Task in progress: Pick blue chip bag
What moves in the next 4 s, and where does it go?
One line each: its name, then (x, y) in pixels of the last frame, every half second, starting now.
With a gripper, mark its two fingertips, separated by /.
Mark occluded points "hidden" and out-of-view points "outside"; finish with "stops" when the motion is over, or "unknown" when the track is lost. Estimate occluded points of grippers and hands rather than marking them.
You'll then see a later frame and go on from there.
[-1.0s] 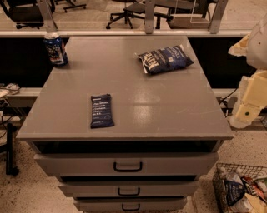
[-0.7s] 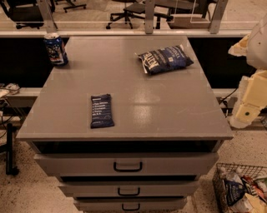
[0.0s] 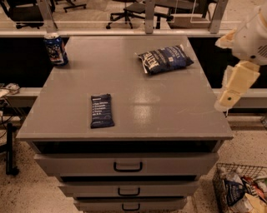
blue chip bag: (165, 60) (165, 60) (165, 60) (165, 60) (165, 60) (165, 60) (165, 56) (164, 51) (164, 45)
robot gripper with yellow fingers: (220, 108)/(217, 44) (200, 97)/(204, 45) (180, 87)/(191, 45) (171, 81)/(184, 46) (163, 74)/(177, 47) (163, 69)/(173, 49) (165, 62)/(172, 46) (167, 52)/(173, 40) (170, 43)/(174, 34)

